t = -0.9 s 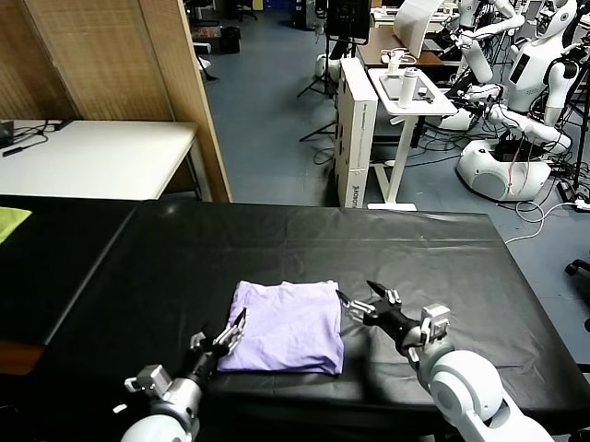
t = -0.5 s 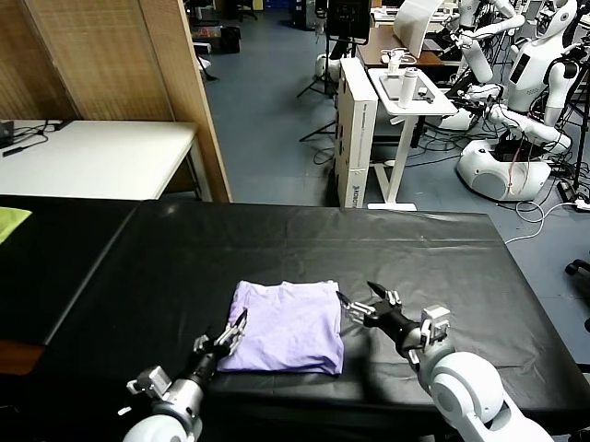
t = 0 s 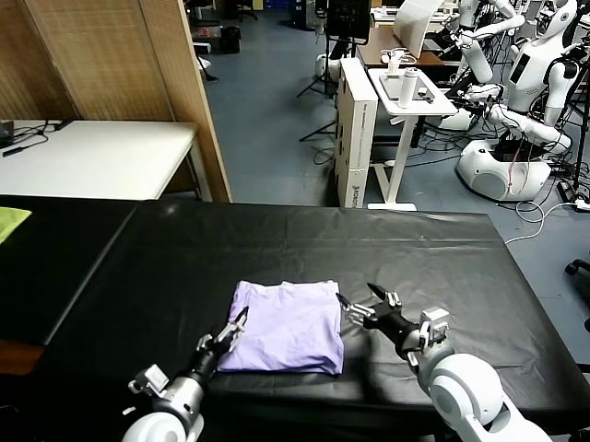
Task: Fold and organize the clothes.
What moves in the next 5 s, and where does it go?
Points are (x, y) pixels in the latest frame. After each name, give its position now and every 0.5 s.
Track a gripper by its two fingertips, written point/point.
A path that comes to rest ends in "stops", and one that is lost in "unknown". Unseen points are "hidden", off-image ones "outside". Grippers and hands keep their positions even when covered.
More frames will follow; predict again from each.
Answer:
folded purple T-shirt: (284, 328) (284, 328) (277, 326) (246, 316) (214, 305) (182, 294) (201, 300) (223, 306) (246, 313) (267, 311) (281, 309)
robot's left gripper: (227, 317)/(251, 306) (228, 316)/(248, 305) (239, 310)/(242, 308) (204, 300)/(207, 299) (122, 281)/(125, 281) (126, 262)/(131, 262) (254, 284)/(257, 284) (270, 282)/(295, 280) (236, 279)/(270, 276) (210, 271)/(244, 267) (192, 270)/(227, 265)
robot's right gripper: (368, 281)/(335, 290) (367, 281)/(334, 290) (367, 282)/(335, 291) (374, 281)/(341, 291) (374, 283)/(342, 292) (376, 286)/(343, 294) (378, 288)/(345, 295) (358, 294)/(326, 301) (324, 310)/(295, 311) (297, 315)/(291, 315) (336, 303)/(330, 303)

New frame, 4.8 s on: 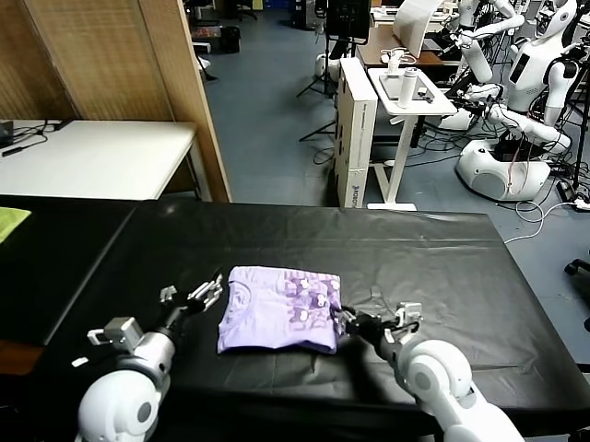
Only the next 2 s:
robot's left gripper: (194, 270)/(228, 265) (183, 268)/(219, 264) (161, 276)/(200, 275) (154, 306)/(194, 306) (146, 334)/(187, 333)
robot's right gripper: (323, 303)/(320, 303) (362, 293)/(331, 297) (403, 261)/(365, 272) (429, 291)/(387, 299) (437, 320)/(393, 327)

